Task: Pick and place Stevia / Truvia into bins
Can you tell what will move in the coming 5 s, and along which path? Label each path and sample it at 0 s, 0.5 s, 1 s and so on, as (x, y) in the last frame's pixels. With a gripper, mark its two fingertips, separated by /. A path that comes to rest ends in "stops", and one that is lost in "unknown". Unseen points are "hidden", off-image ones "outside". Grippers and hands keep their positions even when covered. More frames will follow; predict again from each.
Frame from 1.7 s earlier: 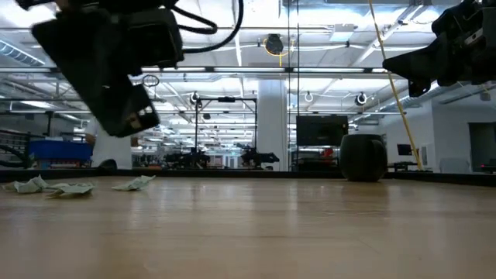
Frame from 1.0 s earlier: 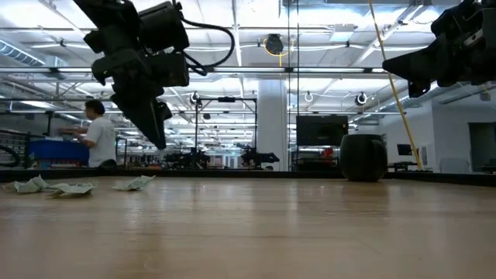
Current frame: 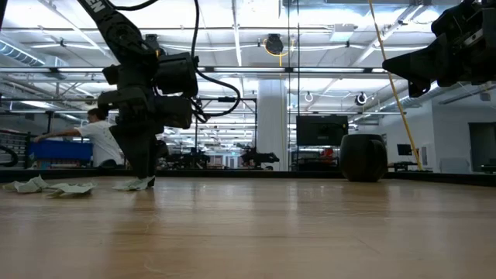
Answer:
pale green sweetener packet: (134, 184) (126, 181) (117, 177) (76, 112) (27, 34) hidden hidden hidden hidden hidden hidden
pale green sweetener packet: (70, 190) (65, 191) (60, 191) (54, 191) (54, 192) (53, 191) (53, 191) (53, 191) (62, 191) (78, 190) (94, 189)
robot's left gripper: (145, 184)/(137, 175) (138, 183)/(130, 176) (132, 179)/(131, 179) (113, 99)/(113, 98) outside outside outside (36, 102)/(12, 80) (98, 181)/(91, 178) (107, 178)/(100, 178) (99, 179)/(92, 178)

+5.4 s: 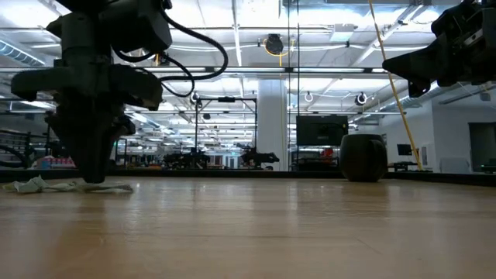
pale green sweetener packet: (105, 188) (103, 187) (107, 188) (101, 188) hidden hidden hidden hidden (12, 181) (14, 186) (14, 187)
robot's left gripper: (98, 179)/(92, 178) (105, 179)/(100, 180) (105, 188)/(99, 189) (104, 187)/(102, 188) (54, 85)/(53, 84) outside outside outside (14, 127)/outside (81, 99)/(70, 91) (53, 152)/(43, 149)

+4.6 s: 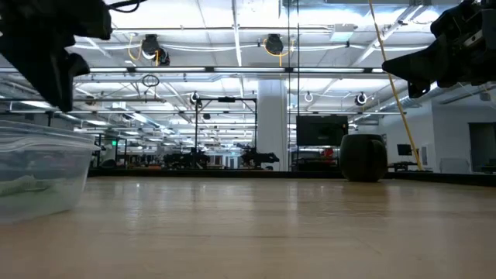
pale green sweetener packet: hidden hidden hidden hidden hidden hidden hidden hidden hidden (16, 178) (31, 170)
robot's left gripper: (71, 109)/(62, 103) (58, 155)/(48, 152) (46, 176)/(37, 173) (33, 187)/(24, 185) (41, 182)/(41, 182) (34, 162)/(33, 161) outside outside outside (9, 188)/outside (25, 177)/(24, 177)

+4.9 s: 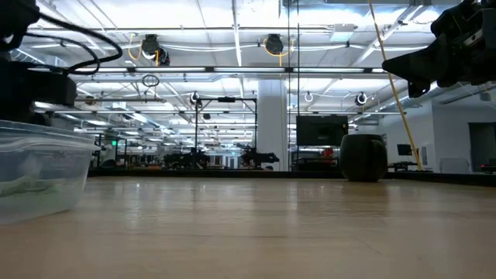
pale green sweetener packet: (31, 170) hidden hidden hidden hidden hidden hidden (77, 104) (14, 76) (16, 123) (17, 151)
robot's left gripper: (17, 185)/(16, 185) (67, 99)/(62, 95) (76, 108)/(69, 104) (97, 139)/(78, 126) (79, 188)/(54, 176) (71, 197)/(47, 189) (68, 193)/(66, 192) (95, 109)/(95, 109) (22, 66)/(17, 63) (39, 92)/(18, 76) (78, 126)/(55, 117)

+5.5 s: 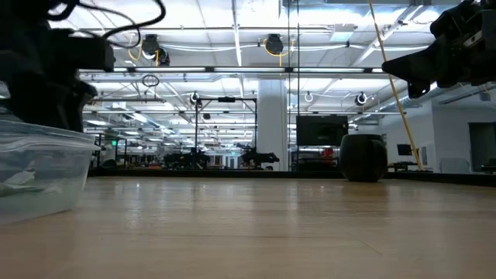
pale green sweetener packet: hidden hidden (68, 187) (75, 186) (81, 185) (86, 144) (79, 86) (27, 68) (2, 101) (7, 169) (9, 172)
robot's left gripper: (83, 146)/(73, 148) (75, 171)/(65, 174) (76, 186)/(69, 188) (84, 185)/(78, 187) (92, 182)/(92, 182) (108, 156)/(107, 156) (84, 79)/(79, 75) outside outside (39, 99)/(13, 83) (93, 58)/(64, 43)

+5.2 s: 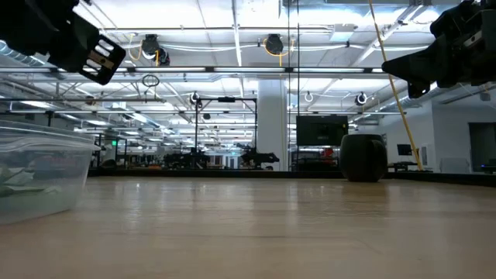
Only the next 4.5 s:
robot's left gripper: (81, 48)/(51, 32) (91, 61)/(70, 53) (105, 49)/(93, 42) (110, 64)/(101, 59) (115, 63)/(108, 57) stops

